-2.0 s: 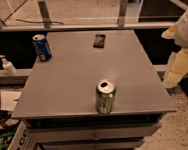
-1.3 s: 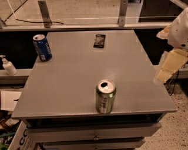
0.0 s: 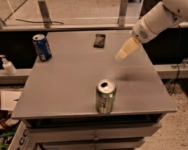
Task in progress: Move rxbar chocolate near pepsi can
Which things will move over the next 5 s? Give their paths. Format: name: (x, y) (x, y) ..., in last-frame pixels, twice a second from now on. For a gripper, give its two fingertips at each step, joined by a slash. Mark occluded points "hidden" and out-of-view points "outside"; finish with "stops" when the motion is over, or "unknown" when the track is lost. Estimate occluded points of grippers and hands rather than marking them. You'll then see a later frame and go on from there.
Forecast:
robot gripper: (117, 59)/(130, 33) (116, 59)/(129, 33) (111, 56)/(126, 34) (104, 50)/(118, 32) (96, 48)/(110, 33) (92, 47)/(106, 34) (92, 46)/(105, 35) (95, 45)/(104, 37) (98, 43)/(104, 38) (101, 42)/(104, 39) (101, 42)/(104, 39)

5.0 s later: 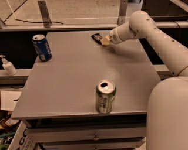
robot gripper: (101, 42)/(104, 39) (101, 42)/(104, 39) (101, 42)/(104, 39) (101, 42)/(103, 39) (101, 42)/(103, 39) (100, 42)/(103, 39) (100, 42)/(103, 39) (100, 42)/(103, 39) (100, 43)/(103, 39) (98, 44)/(104, 38) (97, 45)/(104, 37)

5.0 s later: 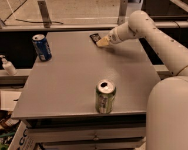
black rxbar chocolate bar: (97, 40) (98, 40) (98, 40) (98, 40) (98, 40) (97, 40) (96, 40) (94, 40) (86, 45) (78, 49) (67, 53)
robot gripper: (97, 45)/(104, 37) (93, 48)/(107, 35) (92, 47)/(107, 34) (90, 46)/(105, 34) (88, 47)/(102, 34) (91, 44)/(98, 36) (93, 41)/(96, 37) (91, 40)/(94, 37) (85, 43)/(88, 41) (76, 47)/(79, 44) (65, 51)/(68, 48)

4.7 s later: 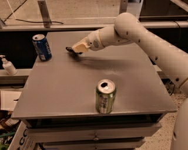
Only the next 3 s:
black rxbar chocolate bar: (74, 50) (64, 54) (60, 57) (60, 58) (60, 59) stops
robot gripper: (73, 49)/(76, 46) (62, 53)/(65, 50) (58, 56)/(61, 52) (57, 58)/(60, 54) (56, 64)/(62, 52) (58, 65)/(67, 46) (68, 54)/(81, 35)

